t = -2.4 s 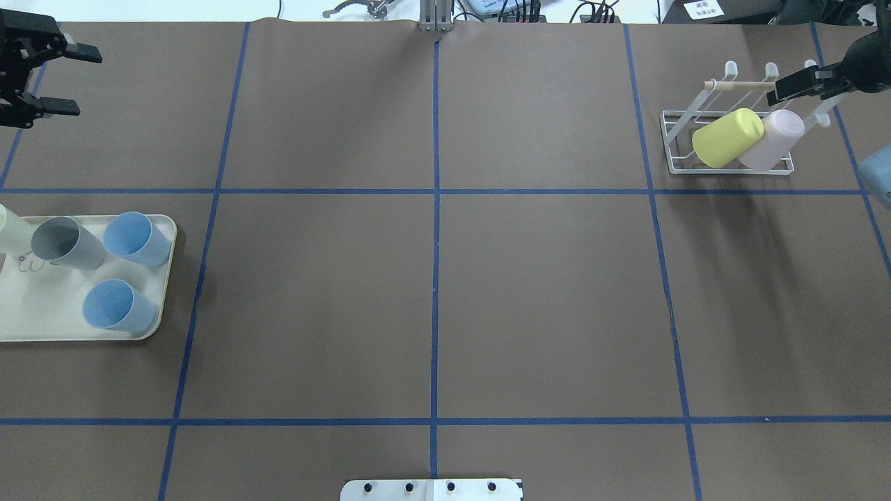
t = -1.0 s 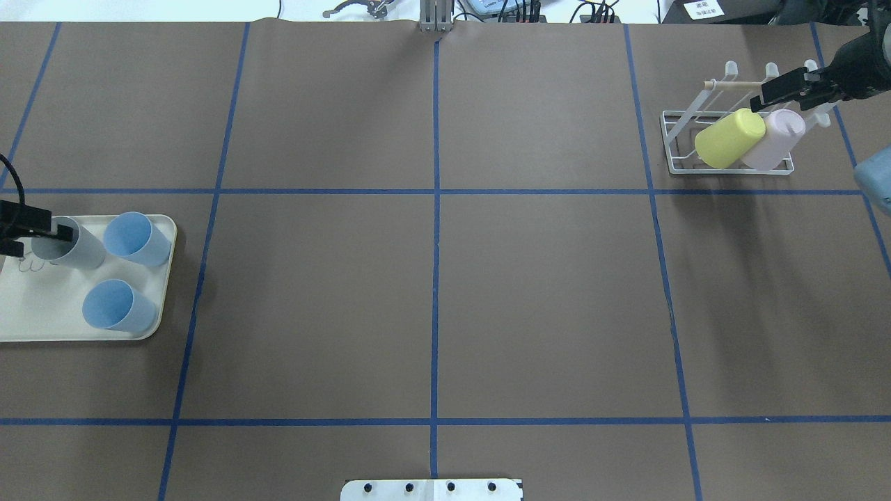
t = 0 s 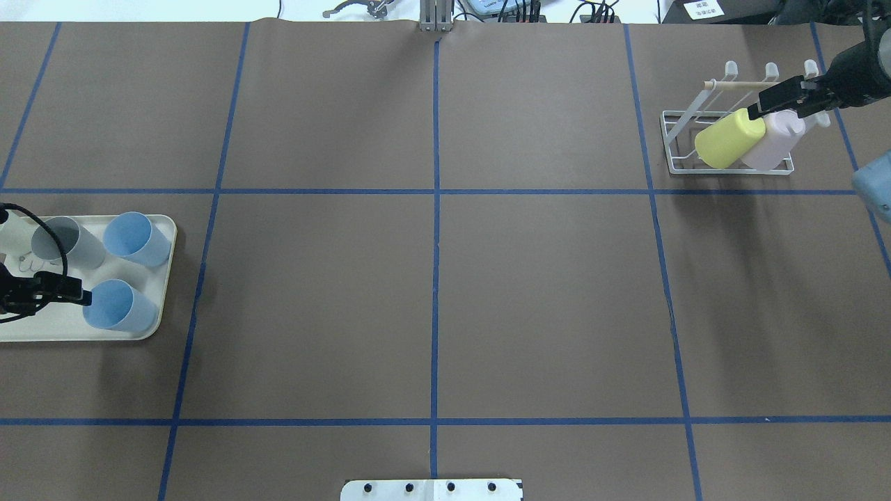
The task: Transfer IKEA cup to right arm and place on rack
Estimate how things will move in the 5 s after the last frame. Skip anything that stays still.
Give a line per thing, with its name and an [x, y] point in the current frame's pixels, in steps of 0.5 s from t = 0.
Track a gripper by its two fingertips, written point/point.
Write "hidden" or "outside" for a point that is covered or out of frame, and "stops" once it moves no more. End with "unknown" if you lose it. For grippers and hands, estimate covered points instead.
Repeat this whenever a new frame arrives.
light blue cup: [118, 306] [118, 306] [126, 301] [135, 296] [187, 278] [263, 254] [340, 229] [375, 206] [377, 184] [380, 161] [378, 167]
robot's left gripper: [38, 308]/[90, 300] [65, 323]/[114, 315] [97, 324]/[113, 321] [100, 311]/[103, 310] [158, 275]/[160, 274] [274, 248]/[276, 247] [342, 239]/[343, 238] [366, 226]/[366, 224] [380, 202]/[380, 200] [362, 194]/[361, 192] [357, 211]/[356, 208]
robot's right gripper: [751, 114]/[796, 112] [750, 115]/[795, 113] [750, 116]/[795, 114] [751, 117]/[796, 115] [741, 111]/[787, 112] [678, 115]/[724, 126] [619, 129]/[657, 148] [560, 135]/[589, 165] [495, 134]/[520, 172] [459, 149]/[478, 189] [419, 148]/[439, 192]

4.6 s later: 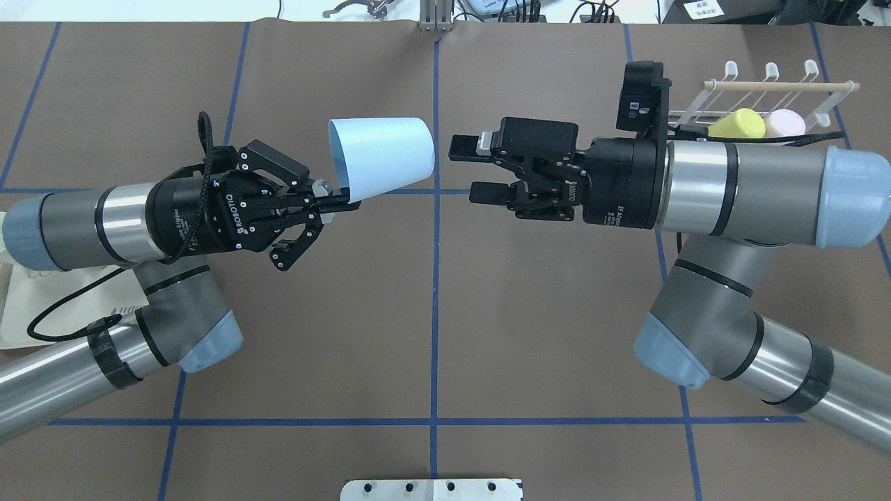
light blue cup: [380, 156] [376, 168] [377, 179] [377, 186] [373, 185] [370, 184] [393, 176] [456, 156] [549, 129] [649, 115] [731, 115]
robot's left gripper: [360, 199]/[360, 196] [355, 213]/[354, 210] [354, 224]/[353, 221] [356, 232]/[355, 229] [355, 230]/[355, 227] [356, 236]/[353, 225] [340, 265]/[315, 188] [282, 215]/[248, 137] [231, 155]/[230, 97] [127, 130]/[146, 104] [19, 111]/[51, 104]
robot's right gripper: [451, 149]/[469, 190] [410, 150]/[431, 194] [394, 152]/[414, 198] [392, 151]/[411, 198] [385, 155]/[403, 199] [381, 159]/[395, 193] [383, 155]/[396, 190] [436, 124]/[447, 158] [555, 113]/[568, 134] [680, 89]/[703, 101] [809, 76]/[840, 79]

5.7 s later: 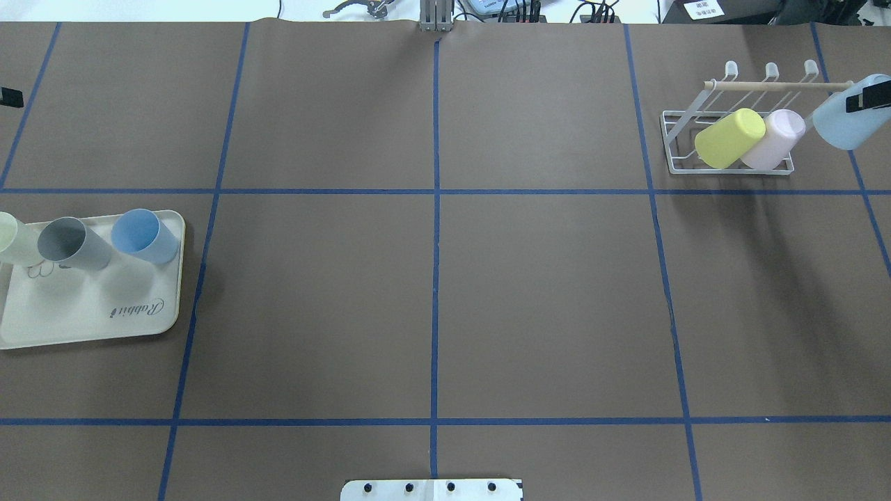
light blue cup: [851, 114] [850, 105] [849, 100] [848, 100] [845, 99] [841, 103] [830, 119] [816, 131] stops
robot's left gripper: outside/[22, 101] outside/[20, 103] outside/[20, 103] outside/[20, 104] outside/[20, 104] outside/[19, 105] outside/[19, 105] outside/[17, 107] outside outside outside
robot's right gripper: [850, 104]/[887, 102] [848, 95]/[885, 94] [844, 90]/[881, 89] [842, 90]/[879, 90] [838, 87]/[874, 87] [836, 89]/[873, 89] [831, 93]/[878, 92] [829, 92]/[880, 91] [831, 97]/[882, 96] [829, 110]/[877, 110] [828, 117]/[875, 117]

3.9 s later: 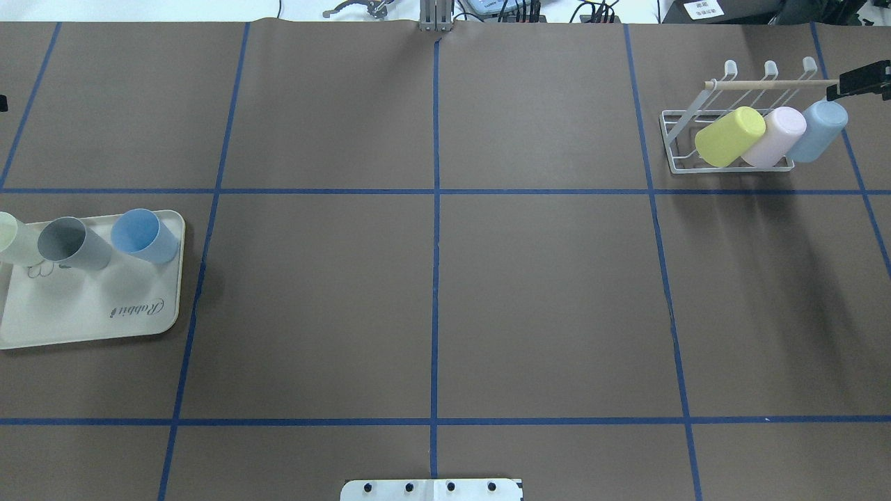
white cup: [10, 239] [10, 239] [10, 239] [10, 239] [8, 240] [5, 243] [0, 246] [3, 242] [56, 221] [180, 194] [315, 188]
robot's left gripper: outside/[3, 106] outside outside outside outside outside outside outside [16, 229]/[17, 229] [158, 207]/[159, 206] [307, 209]/[308, 207]
robot's right gripper: [830, 95]/[881, 94] [830, 109]/[879, 108] [827, 115]/[874, 115] [829, 120]/[877, 120] [829, 120]/[876, 120] [827, 115]/[874, 115] [823, 111]/[870, 110] [797, 114]/[844, 113] [738, 126]/[783, 130] [641, 134]/[680, 151] [566, 150]/[599, 171]

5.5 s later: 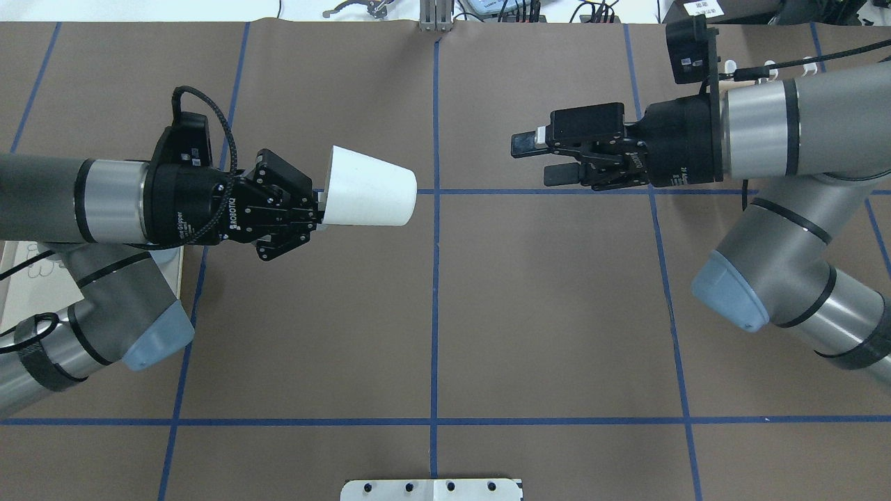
white cup: [369, 188] [379, 197] [389, 207] [397, 208] [403, 203] [403, 200] [403, 198] [416, 146] [488, 86] [578, 50] [670, 16]
robot's left gripper: [357, 214]/[357, 212] [382, 235]/[382, 233] [391, 244]/[390, 241] [400, 237]/[400, 234] [406, 231]/[406, 229] [408, 231]/[407, 228] [406, 249]/[391, 205] [336, 207]/[308, 138] [244, 143]/[243, 86] [150, 102]/[171, 66] [94, 93]/[123, 70]
robot's right gripper: [512, 150]/[542, 177] [464, 162]/[484, 200] [435, 152]/[452, 201] [424, 161]/[441, 211] [420, 170]/[437, 218] [416, 176]/[431, 216] [415, 178]/[427, 212] [427, 129]/[442, 161] [484, 73]/[513, 91] [574, 43]/[610, 51] outside/[705, 3]

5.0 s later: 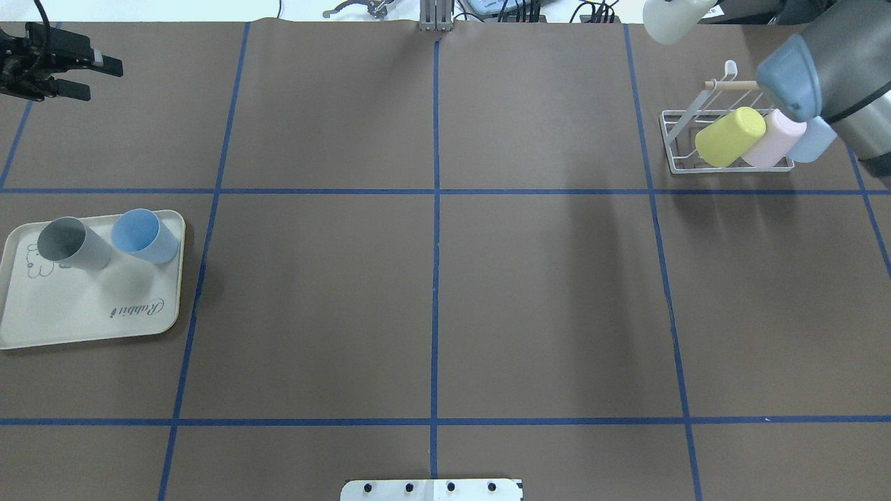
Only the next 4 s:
white cup: [677, 14] [711, 6] [739, 33] [746, 50] [737, 63] [720, 84] stops
robot's left gripper: [91, 92]/[121, 70] [75, 89]/[107, 67] [73, 87]/[105, 66] [74, 87]/[106, 66] [71, 88]/[103, 66] [60, 92]/[92, 72] [28, 120]/[66, 108] outside/[41, 154] outside/[37, 221]
robot's right gripper: outside outside [731, 22]/[767, 24] [735, 40]/[771, 42] [725, 55]/[761, 57] [716, 59]/[765, 62] [712, 46]/[761, 51] [711, 41]/[759, 46] [709, 39]/[757, 45]

